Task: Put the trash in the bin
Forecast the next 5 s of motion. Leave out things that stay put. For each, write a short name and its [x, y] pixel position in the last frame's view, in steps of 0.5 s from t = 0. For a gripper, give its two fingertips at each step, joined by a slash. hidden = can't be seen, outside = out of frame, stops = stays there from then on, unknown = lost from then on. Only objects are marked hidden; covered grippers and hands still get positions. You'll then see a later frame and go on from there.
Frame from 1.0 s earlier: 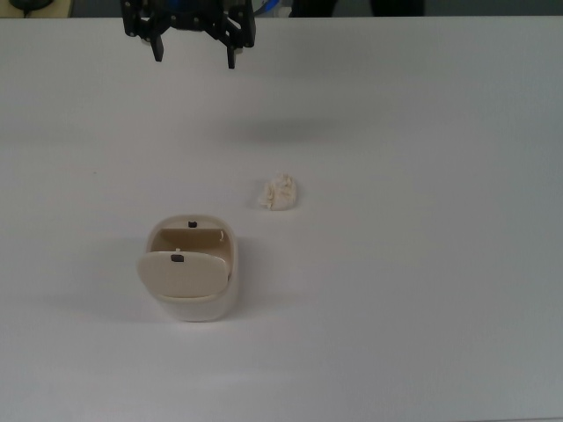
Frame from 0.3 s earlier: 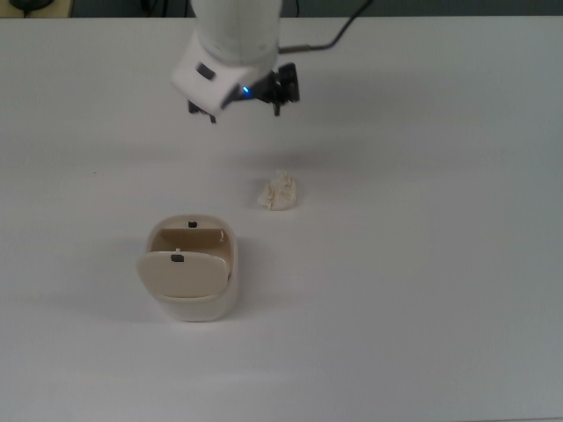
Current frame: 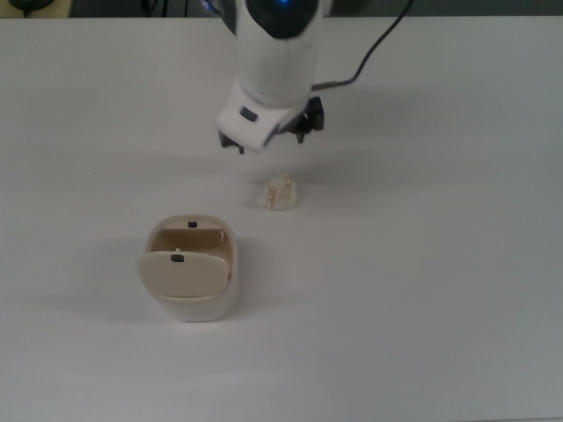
crumpled white tissue: [279, 193] [279, 193] [281, 193] [264, 188] [218, 165] [189, 203] hidden hidden hidden hidden hidden
gripper: [245, 149]/[298, 140] [265, 180]/[304, 171] [277, 182]/[288, 179] [276, 183]/[277, 183] [204, 127]/[207, 127] [183, 181]/[186, 181] [159, 207]/[182, 210] [156, 178]/[213, 185] [168, 107]/[233, 115] [163, 23]/[232, 31] [164, 23]/[232, 30]

